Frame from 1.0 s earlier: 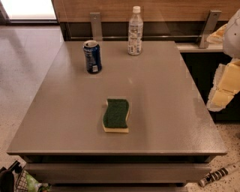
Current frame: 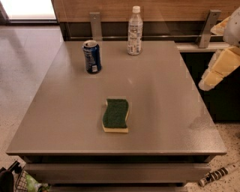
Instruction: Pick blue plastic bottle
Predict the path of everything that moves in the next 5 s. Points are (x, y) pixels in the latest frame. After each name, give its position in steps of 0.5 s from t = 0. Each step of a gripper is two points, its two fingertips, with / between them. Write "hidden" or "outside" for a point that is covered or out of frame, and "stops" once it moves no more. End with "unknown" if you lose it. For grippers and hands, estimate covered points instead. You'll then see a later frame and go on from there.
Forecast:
robot gripper: (202, 87)/(211, 31) (187, 61)/(209, 15) (172, 35)/(203, 1) (163, 33)/(192, 4) (154, 32)/(180, 8) (146, 32)/(171, 12) (141, 34)/(166, 16) (136, 35)/(161, 20) (131, 37)/(155, 23) (127, 37)/(145, 26) (125, 35)/(131, 30)

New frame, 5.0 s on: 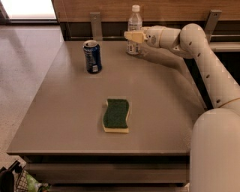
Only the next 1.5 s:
clear plastic bottle with white cap: (135, 31) (134, 31) (133, 31) (138, 21)
robot gripper: (125, 35)/(131, 30) (125, 35)/(130, 30) (124, 35)/(129, 30) (128, 25)/(134, 20)

